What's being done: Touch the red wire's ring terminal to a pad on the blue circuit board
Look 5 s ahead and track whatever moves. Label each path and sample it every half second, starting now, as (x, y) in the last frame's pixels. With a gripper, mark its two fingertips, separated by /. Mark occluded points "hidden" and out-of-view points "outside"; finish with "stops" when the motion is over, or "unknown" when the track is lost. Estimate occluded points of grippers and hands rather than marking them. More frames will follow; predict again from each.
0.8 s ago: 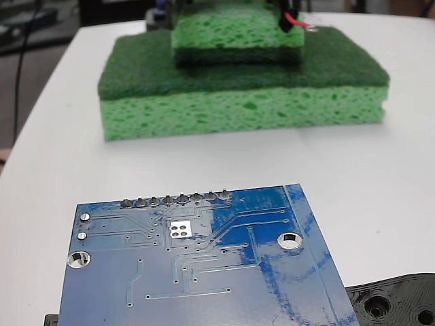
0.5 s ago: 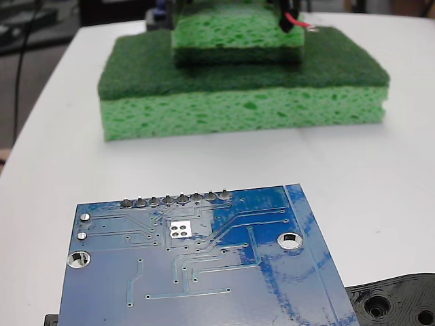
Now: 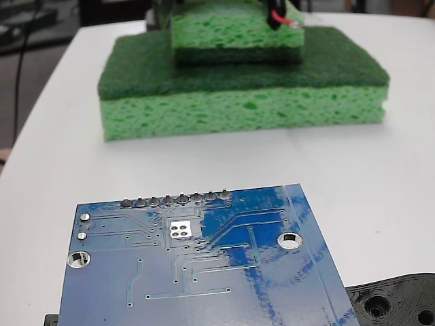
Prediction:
red wire with ring terminal: (285, 20) hidden hidden (177, 18) (153, 96) (164, 162) (173, 176) (179, 136) (187, 84) hidden hidden
black robot gripper: (161, 27)/(274, 28) outside outside (0, 37)/(182, 12) (1, 81)/(168, 68) (10, 125)/(176, 117) (13, 136)/(182, 128) (15, 107)/(187, 103) (16, 70)/(192, 70) outside outside

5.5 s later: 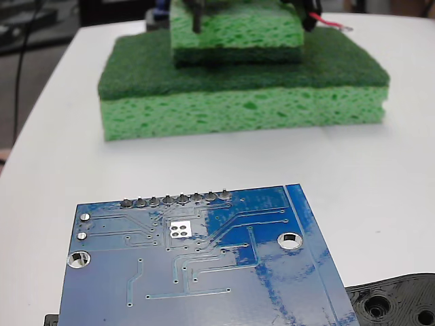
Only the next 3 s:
red wire with ring terminal: (330, 23) (303, 24) stops
black robot gripper: (197, 32)/(309, 30) (173, 31)/(288, 31) stops

